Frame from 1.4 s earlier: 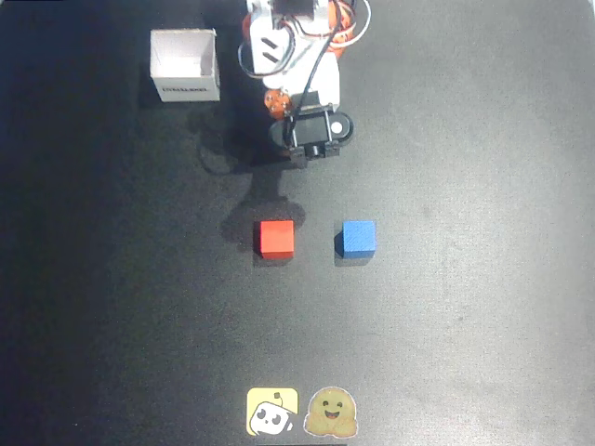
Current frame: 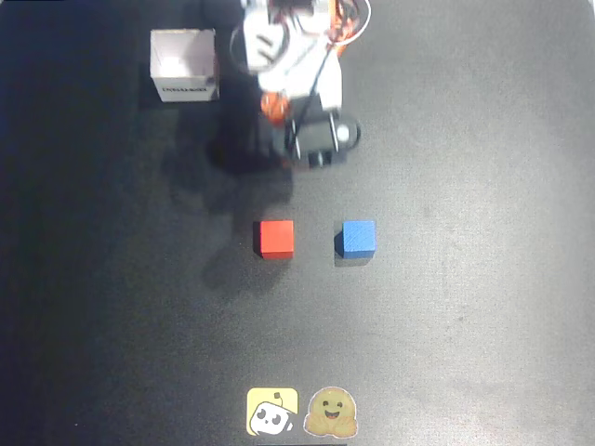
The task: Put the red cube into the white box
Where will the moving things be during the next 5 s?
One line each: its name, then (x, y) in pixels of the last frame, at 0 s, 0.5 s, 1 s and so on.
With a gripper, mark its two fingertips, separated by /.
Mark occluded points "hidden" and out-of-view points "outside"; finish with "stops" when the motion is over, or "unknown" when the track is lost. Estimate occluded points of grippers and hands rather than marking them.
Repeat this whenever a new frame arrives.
red cube: (277, 239) (277, 239) (277, 239) (277, 239) (277, 239) (288, 237) (267, 197) (212, 122) (182, 63) (183, 64) (189, 66)
orange and white gripper: (296, 167)/(305, 166) (283, 213)/(299, 210) (261, 237)/(299, 233) (242, 235)/(304, 232) (245, 242)/(307, 238) (269, 245)/(309, 241) (253, 208)/(286, 212) (201, 133)/(229, 140) (170, 76)/(184, 75) (155, 50)/(179, 59) (151, 69)/(171, 70)

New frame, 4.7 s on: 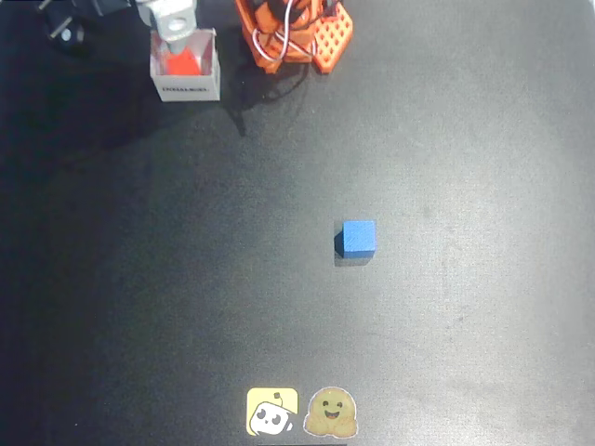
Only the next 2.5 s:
orange and white gripper: (149, 39)/(177, 53) (152, 89)/(167, 82) (271, 212)/(282, 212) (306, 182)/(314, 182) (305, 164)/(313, 163) (299, 159)/(307, 159)

